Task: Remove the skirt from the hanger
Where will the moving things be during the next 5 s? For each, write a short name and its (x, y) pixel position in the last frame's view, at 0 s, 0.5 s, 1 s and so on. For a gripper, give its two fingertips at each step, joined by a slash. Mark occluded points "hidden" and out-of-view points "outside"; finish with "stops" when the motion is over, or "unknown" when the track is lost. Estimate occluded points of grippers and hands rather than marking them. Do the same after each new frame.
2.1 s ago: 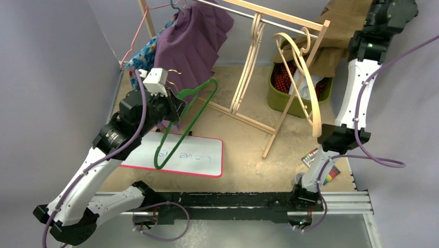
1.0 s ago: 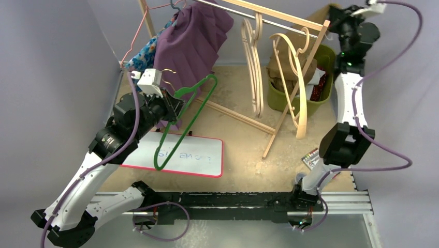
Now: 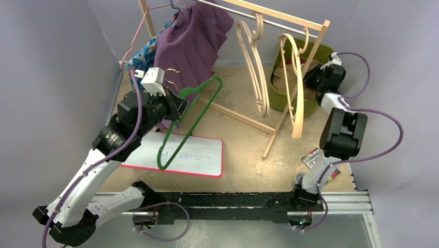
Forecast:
green hanger: (186, 117) (188, 119) (191, 105) (199, 80) (212, 61) (222, 50) (228, 51) (233, 52) (238, 53) (243, 57) (246, 61)
robot's left gripper: (188, 101)/(189, 101) (191, 102)/(192, 102) (191, 92)/(192, 92) (198, 61)/(199, 61) (213, 45)/(214, 45) (220, 35)/(221, 34) (229, 36)/(230, 36) (238, 38)/(239, 38) (236, 36)/(237, 36) (243, 41)/(244, 41) (246, 42)/(247, 42)
robot's right gripper: (302, 75)/(303, 76) (304, 78)/(321, 85) (301, 94)/(319, 99) (300, 94)/(318, 99) stops

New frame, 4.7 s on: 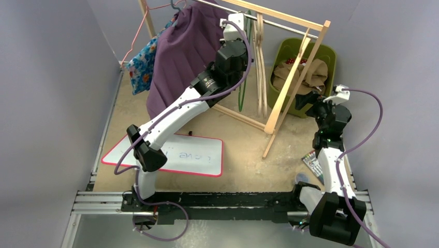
purple pleated skirt: (187, 56) (187, 56) (187, 56) (187, 57) (187, 57) (185, 58) (184, 59) (184, 59) (188, 60) (192, 62) (194, 65)
green hanger: (245, 58) (247, 63) (242, 64) (236, 63) (230, 63) (227, 63) (226, 63) (228, 62) stops
blue-grey hanger: (185, 27) (185, 27) (185, 27) (185, 27) (185, 27) (185, 27) (185, 27) (185, 27) (187, 29) (189, 32) (190, 35)
robot's left gripper: (243, 42)/(245, 42) (251, 45)/(252, 45) (249, 54)/(252, 54) (242, 59)/(254, 62) (195, 86)/(214, 89) (171, 85)/(191, 85) (166, 38)/(186, 33) (162, 10)/(173, 5) (177, 4)/(179, 2) (180, 3)/(181, 2) outside

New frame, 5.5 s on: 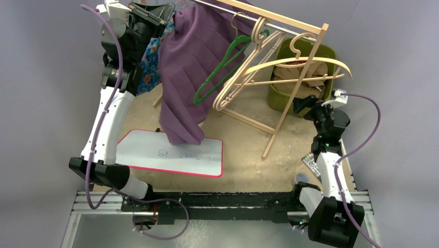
purple pleated skirt: (196, 68) (195, 75) (201, 79) (200, 83) (200, 82) (200, 83) (199, 83) (196, 91) (208, 100) (226, 113) (238, 121)
blue-grey hanger: (190, 40) (190, 55) (193, 64) (193, 71) (191, 73) (190, 76) (188, 78) (183, 81) (185, 87) (189, 103) (176, 117)
robot's left gripper: (171, 5)/(172, 4) (174, 27)/(174, 26) (179, 36)/(179, 35) (180, 43)/(180, 42) (175, 45)/(175, 44) (174, 49)/(174, 48) (173, 51)/(173, 50) (161, 55)/(162, 54) (164, 58)/(164, 57) (188, 70)/(189, 70) (177, 93)/(178, 93)
robot's right gripper: (295, 98)/(312, 102) (295, 103)/(311, 109) (279, 116)/(291, 119) (231, 137)/(241, 128) (204, 141)/(212, 126) (182, 140)/(191, 125) (186, 133)/(186, 132) (212, 131)/(213, 131) (252, 124)/(252, 124) (260, 124)/(260, 124) (270, 119)/(270, 119)

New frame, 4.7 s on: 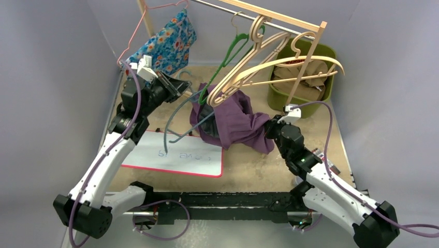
purple pleated skirt: (232, 121) (243, 121) (253, 124) (257, 137) (259, 146) (258, 147) (257, 148) (253, 147) (254, 149) (260, 151) (263, 150)
blue-grey hanger: (189, 114) (165, 119) (145, 124) (142, 129) stops
robot's left gripper: (189, 83)/(190, 82) (161, 91)/(162, 91) (129, 97)/(130, 96) (128, 102)/(129, 101) (126, 107)/(128, 106) stops
robot's right gripper: (265, 120)/(265, 120) (278, 113)/(278, 113) (298, 115)/(299, 115) (294, 115)/(294, 115) (252, 128)/(252, 128) (241, 134)/(259, 134) (234, 147)/(253, 145) (237, 144)/(242, 143) (241, 147)/(242, 147) (251, 147)/(252, 147) (257, 145)/(258, 145)

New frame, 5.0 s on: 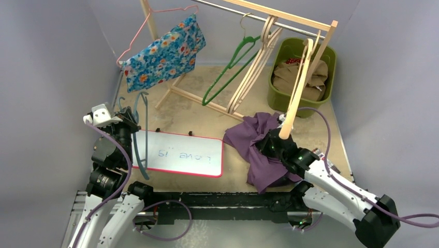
purple pleated skirt: (263, 150) (267, 147) (270, 143) (275, 138) (284, 131) (300, 122) (315, 102) (316, 86) (317, 62) (323, 50) (311, 38)
robot's right gripper: (258, 145)/(259, 145) (273, 137)/(274, 138) (287, 123)/(289, 124) (300, 119)/(301, 120) (310, 111)/(311, 112) (323, 96)/(325, 97) (335, 73)/(336, 74) (342, 49)/(344, 50) (337, 20)/(339, 21) outside outside

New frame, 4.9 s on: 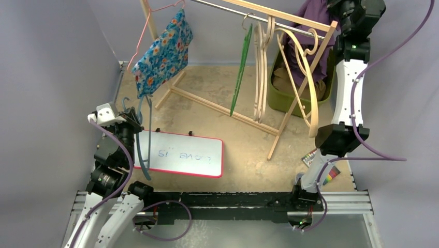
purple pleated skirt: (312, 38) (307, 48) (301, 61) (298, 70) (298, 70) (299, 71) (301, 71) stops
blue-grey hanger: (143, 133) (144, 133) (144, 133) (144, 133) (144, 133) (145, 133) (147, 132) (160, 123) (181, 107) (190, 80) (198, 54)
robot's left gripper: (131, 107)/(132, 107) (131, 107)/(133, 107) (132, 107)/(134, 107) (132, 107)/(134, 107) (132, 107)/(134, 107) (133, 107)/(135, 107) (135, 107)/(137, 106) (147, 95)/(148, 95) (175, 84)/(176, 84) (176, 47)/(177, 46) (185, 24)/(186, 23)
robot's right gripper: outside (332, 37)/(333, 38) (315, 49)/(316, 50) (297, 66)/(298, 66) (300, 65)/(308, 68) (301, 71)/(319, 78) (308, 76)/(329, 84) (302, 96)/(323, 103) (296, 100)/(317, 105) stops

